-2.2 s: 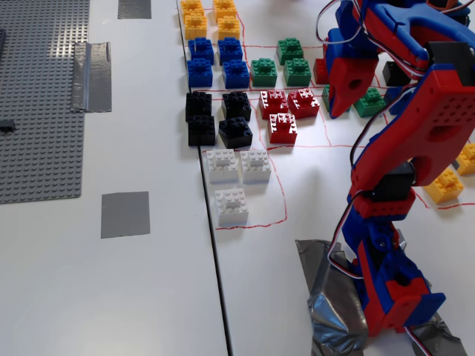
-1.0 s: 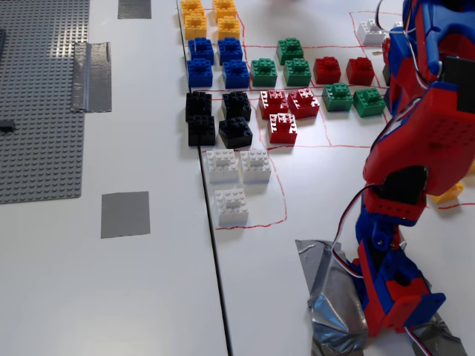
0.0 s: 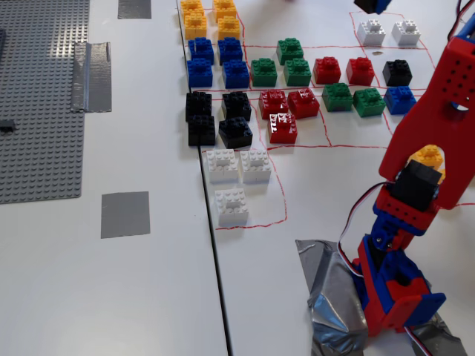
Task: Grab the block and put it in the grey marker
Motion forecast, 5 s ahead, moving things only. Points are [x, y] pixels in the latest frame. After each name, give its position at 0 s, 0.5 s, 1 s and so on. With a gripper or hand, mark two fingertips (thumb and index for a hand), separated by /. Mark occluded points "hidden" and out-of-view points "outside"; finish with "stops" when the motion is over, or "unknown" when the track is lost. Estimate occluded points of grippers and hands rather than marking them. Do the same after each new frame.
blue block: hidden hidden [441, 127] [441, 127] [441, 127] [441, 127] [441, 128] [440, 131] [439, 135] hidden [402, 65]
black block: [369, 3] [305, 0] hidden hidden [126, 7] stops
right gripper: [456, 114]/[447, 108] [463, 118]/[442, 110] [463, 126]/[432, 117] [461, 133]/[429, 124] [461, 134]/[428, 126] [458, 135]/[428, 127] [454, 136]/[428, 127] [453, 138]/[428, 129] [452, 140]/[427, 132] [442, 105]/[415, 95] [416, 71]/[390, 54]
left gripper: [379, 13]/[361, 0] [312, 5]/[299, 0] outside [149, 6]/[157, 0] [132, 13]/[136, 0] [128, 17]/[128, 0] outside outside [271, 15]/[265, 0] [305, 22]/[296, 0] [310, 23]/[289, 0]

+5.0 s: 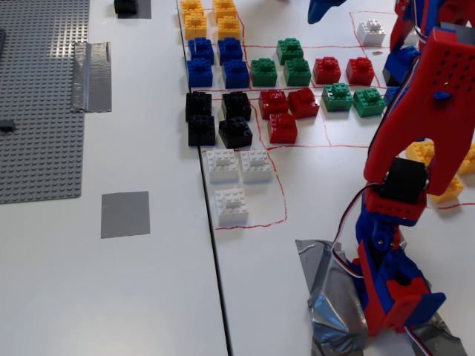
blue block: [402, 65] [302, 61] [224, 101] [184, 141] [160, 170] [135, 198] [127, 208] [120, 211] stops
right gripper: [416, 71]/[390, 54] [321, 68]/[284, 53] [247, 107]/[206, 93] [203, 149]/[167, 133] [172, 179]/[146, 161] [142, 208]/[125, 189] [133, 217]/[117, 199] [129, 215]/[113, 196] [129, 201]/[114, 188] [158, 155]/[148, 146] [213, 108]/[205, 102]
human hand: outside outside outside outside outside outside outside [416, 0]/[425, 1] [397, 6]/[406, 19] [355, 7]/[367, 20] [327, 7]/[341, 18]

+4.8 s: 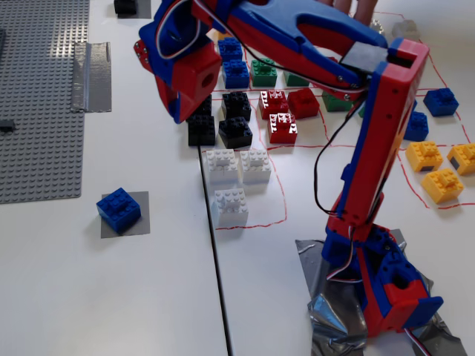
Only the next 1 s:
right gripper: [180, 122]/[173, 116] [262, 87]/[254, 81] [335, 76]/[330, 71]

